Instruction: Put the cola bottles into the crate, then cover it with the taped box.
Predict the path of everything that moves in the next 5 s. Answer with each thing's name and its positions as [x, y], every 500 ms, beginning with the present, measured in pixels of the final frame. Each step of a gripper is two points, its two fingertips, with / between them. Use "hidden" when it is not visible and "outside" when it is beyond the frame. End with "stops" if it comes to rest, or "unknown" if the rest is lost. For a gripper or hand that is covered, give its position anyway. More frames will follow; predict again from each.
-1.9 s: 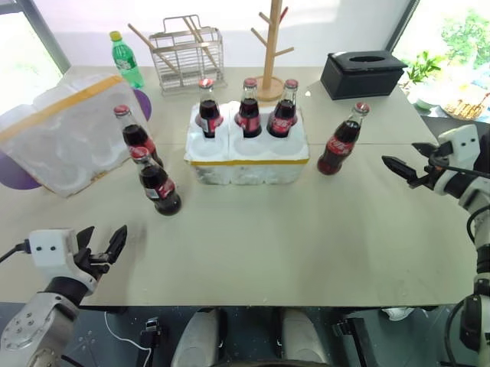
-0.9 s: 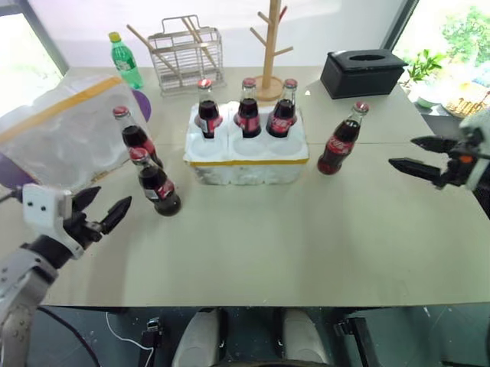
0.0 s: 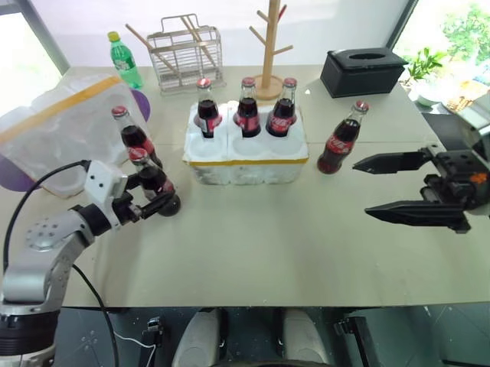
glass cola bottle: [157, 184] [155, 187] [216, 115] [245, 121] [248, 135] stops
glass cola bottle: [139, 142] [139, 142] [139, 142] [139, 142] [139, 142] [139, 142] [139, 142] [139, 142] [138, 145] [138, 98] [193, 103]
left gripper: [149, 174]/[175, 193] [150, 177]/[173, 193] [214, 106]/[239, 125] [243, 116]/[263, 131] [247, 127]/[273, 143] [203, 145]/[230, 166] [124, 149]/[158, 163] [124, 137]/[153, 151] [134, 136]/[158, 149] [144, 100]/[171, 114] [195, 103]/[217, 118]
right gripper: [352, 167]/[364, 210] [345, 164]/[348, 206] [342, 160]/[340, 200] [346, 152]/[334, 187] [346, 149]/[330, 181] [337, 152]/[323, 183] [331, 149]/[318, 180] [326, 148]/[314, 179] [322, 152]/[313, 183] [322, 156]/[313, 188] [329, 154]/[316, 186]

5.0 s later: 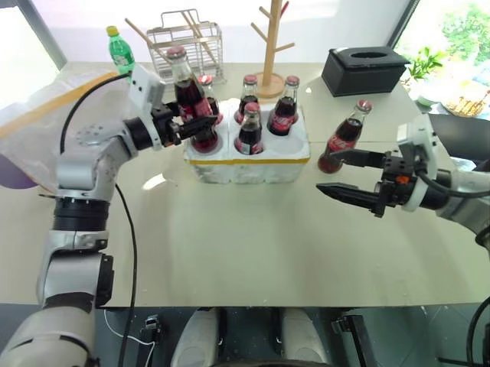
glass cola bottle: [193, 103] [204, 126] [204, 138] [203, 138] stops
glass cola bottle: [341, 141] [341, 141] [341, 140] [340, 140] [339, 139] [335, 97] [309, 96] [289, 125] [282, 134] stops
left gripper: [195, 103]/[217, 118] [203, 119]/[229, 136] [208, 131]/[233, 151] [217, 143]/[239, 170] [227, 155]/[244, 189] [229, 156]/[245, 191] [225, 150]/[241, 183] [179, 156]/[197, 189] [80, 180]/[99, 214] outside outside
right gripper: [329, 154]/[316, 186] [334, 155]/[318, 183] [343, 153]/[322, 175] [342, 144]/[323, 161] [342, 134]/[323, 148] [333, 92]/[314, 107] [306, 95]/[288, 112] [301, 117]/[287, 139] [332, 114]/[320, 146] [320, 114]/[313, 150] [324, 115]/[313, 150]

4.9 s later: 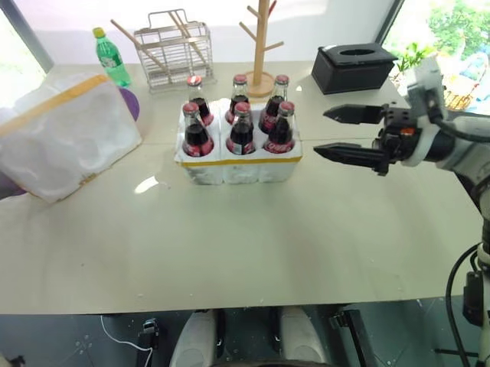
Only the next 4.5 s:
yellow-taped foam box with purple handles: [66, 134] [65, 132] [66, 131] [70, 130] [101, 54] [144, 16] [231, 78] [248, 97] [247, 105] [246, 109]
left gripper: outside [15, 164]/[26, 188] [18, 168]/[32, 190] [21, 164]/[31, 179] [44, 78]/[52, 91] [83, 17]/[90, 29] [146, 69]/[149, 79] [143, 102]/[155, 117] [124, 130]/[147, 151] [113, 156]/[141, 176]
right gripper: [323, 114]/[313, 148] [326, 121]/[314, 155] [324, 120]/[312, 154] [323, 119]/[310, 153] [328, 122]/[314, 154] [339, 128]/[323, 158] [366, 126]/[346, 154] [369, 129]/[349, 155] [366, 133]/[347, 158] [365, 136]/[347, 160]

